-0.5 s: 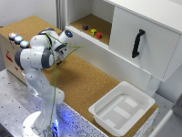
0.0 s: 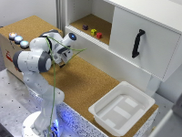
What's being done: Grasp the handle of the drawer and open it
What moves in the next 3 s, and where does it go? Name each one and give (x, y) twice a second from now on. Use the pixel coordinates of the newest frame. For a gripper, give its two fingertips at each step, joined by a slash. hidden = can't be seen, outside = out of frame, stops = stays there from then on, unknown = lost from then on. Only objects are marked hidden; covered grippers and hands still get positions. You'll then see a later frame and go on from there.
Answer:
wooden drawer with black handle: (48, 56) (50, 57) (52, 59) (54, 60) (55, 61) stops
robot gripper: (56, 58)/(59, 56) (58, 59)/(61, 57) (60, 61)/(64, 59) (62, 63)/(67, 60) (62, 64)/(70, 60) (63, 63)/(71, 59) (62, 61)/(71, 57)

